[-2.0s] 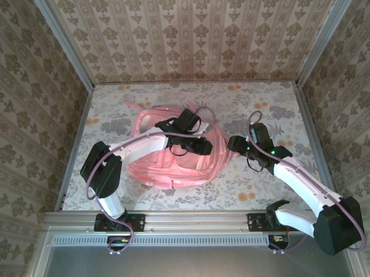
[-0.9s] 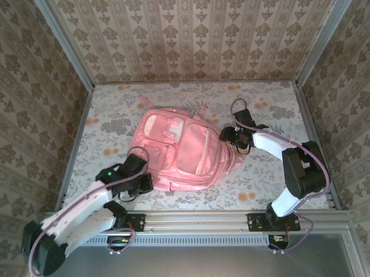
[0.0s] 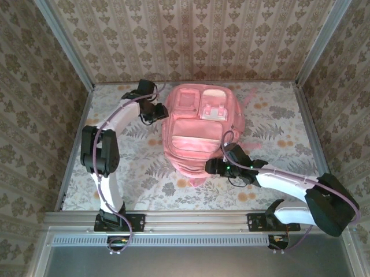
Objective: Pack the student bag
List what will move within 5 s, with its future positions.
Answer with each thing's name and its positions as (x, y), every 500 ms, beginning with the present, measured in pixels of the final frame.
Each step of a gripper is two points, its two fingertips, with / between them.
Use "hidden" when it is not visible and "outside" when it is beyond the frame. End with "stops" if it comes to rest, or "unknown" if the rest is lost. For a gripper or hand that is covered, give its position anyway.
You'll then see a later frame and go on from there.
pink backpack: (202, 129) (203, 127) (198, 120) (196, 117) (195, 117) (194, 117) (192, 118) (190, 118) (188, 118) stops
robot's left gripper: (161, 118)/(166, 116) (152, 125)/(161, 122) (156, 134)/(167, 132) (162, 140)/(173, 140) (172, 156)/(183, 157) (152, 155)/(162, 154) (154, 160)/(164, 158) (164, 163)/(175, 165) (173, 157)/(185, 159) (182, 154)/(194, 156) (186, 154)/(192, 155)
robot's right gripper: (207, 166)/(218, 168) (214, 160)/(226, 160) (186, 160)/(198, 160) (189, 150)/(201, 150) (216, 133)/(225, 138) (182, 127)/(191, 125) (172, 132)/(179, 131) (171, 131)/(171, 131) (166, 118)/(167, 118) stops

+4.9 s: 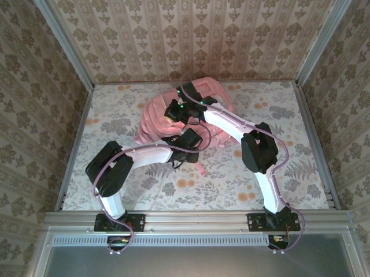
pink backpack: (187, 118) (187, 118) (186, 117) (186, 117) (187, 117) (188, 117) (190, 117) (192, 117) (194, 116) stops
robot's left gripper: (185, 154)/(194, 155) (187, 154)/(187, 154) (184, 154)/(184, 154) (185, 156)/(185, 156) (187, 157)/(187, 157) (189, 158)/(189, 158) (188, 158)/(188, 158) (186, 158)/(186, 158) stops
robot's right gripper: (166, 116)/(166, 116) (166, 116)/(166, 116) (167, 116)/(167, 116) (179, 110)/(191, 117) (208, 142)/(216, 153) (201, 141)/(203, 145) (208, 143)/(208, 143) (213, 143)/(213, 144) (218, 139)/(218, 139) (219, 132)/(224, 136) (211, 140)/(218, 150)

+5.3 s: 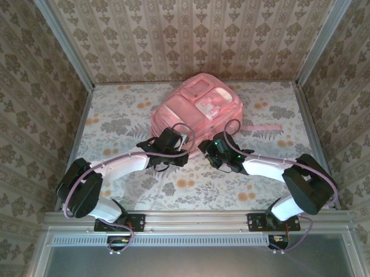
robot's left gripper: (186, 159)/(186, 159) (187, 158)/(187, 158) (186, 159)/(186, 159) (179, 155)/(185, 155) (170, 154)/(179, 154) (163, 157)/(174, 156) (174, 155)/(189, 151) (172, 157)/(188, 153) (165, 157)/(180, 153) (157, 156)/(172, 150) (168, 151)/(184, 146)
robot's right gripper: (200, 147)/(206, 156) (196, 146)/(199, 151) (196, 147)/(196, 147) (198, 146)/(198, 147) (183, 147)/(186, 149) (196, 137)/(201, 139) (220, 135)/(226, 138) (223, 141)/(229, 143) (222, 142)/(225, 144) (217, 147)/(220, 148) (215, 145)/(218, 146)

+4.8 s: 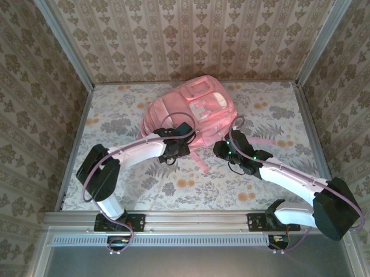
robot's left gripper: (165, 156)/(181, 150) (167, 151)/(183, 146) (162, 154)/(174, 150) (160, 152)/(168, 149) (167, 149)/(167, 149) (165, 151)/(165, 151) (159, 150)/(164, 149) (156, 150)/(167, 147) (162, 150)/(171, 147) (152, 143)/(162, 141) (141, 144)/(152, 140)
robot's right gripper: (216, 146)/(219, 148) (214, 144)/(217, 146) (214, 145)/(217, 146) (212, 145)/(216, 146) (212, 146)/(215, 148) (200, 149)/(208, 153) (186, 147)/(192, 154) (187, 147)/(187, 147) (186, 147)/(187, 147) (192, 149)/(199, 151) (173, 115)/(184, 113)

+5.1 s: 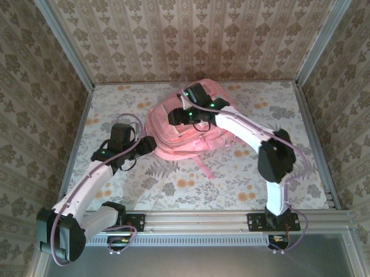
pink backpack: (191, 120) (190, 120) (189, 120) (188, 121) (187, 120) (188, 120) (189, 120) (190, 120) (194, 120) (195, 120) (199, 120)
robot's left gripper: (144, 146)/(154, 142) (146, 150)/(155, 146) (153, 156)/(164, 153) (162, 155)/(173, 157) (165, 151)/(174, 153) (170, 151)/(172, 152) (171, 153)/(172, 153) (181, 158)/(181, 158) (194, 159)/(194, 159) (194, 158)/(194, 158) (186, 156)/(186, 156)
robot's right gripper: (170, 120)/(180, 119) (165, 131)/(172, 131) (168, 129)/(168, 129) (168, 116)/(168, 116) (168, 117)/(168, 117) (170, 117)/(170, 118) (177, 117)/(184, 120) (205, 144)/(216, 154) (203, 144)/(206, 149) (210, 145)/(210, 145) (221, 141)/(222, 141)

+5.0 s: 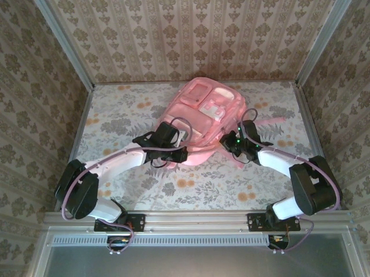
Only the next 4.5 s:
pink backpack: (199, 120) (201, 119) (201, 120) (202, 121) (202, 122) (203, 122) (203, 121) (204, 122) stops
robot's left gripper: (186, 156)/(186, 156) (189, 158)/(189, 158) (198, 159)/(198, 159) (213, 161)/(213, 161) (216, 160)/(216, 161) (207, 159)/(207, 159) (193, 159)/(194, 159) (198, 163)/(198, 163) (214, 167)/(214, 167) (214, 166)/(215, 166)
robot's right gripper: (221, 141)/(222, 141) (226, 135)/(227, 136) (231, 126)/(240, 134) (223, 144)/(231, 154) (222, 149)/(223, 149) (224, 148)/(224, 148) (229, 145)/(230, 145) (218, 145)/(228, 155) (218, 148)/(227, 157) (225, 154)/(226, 154)

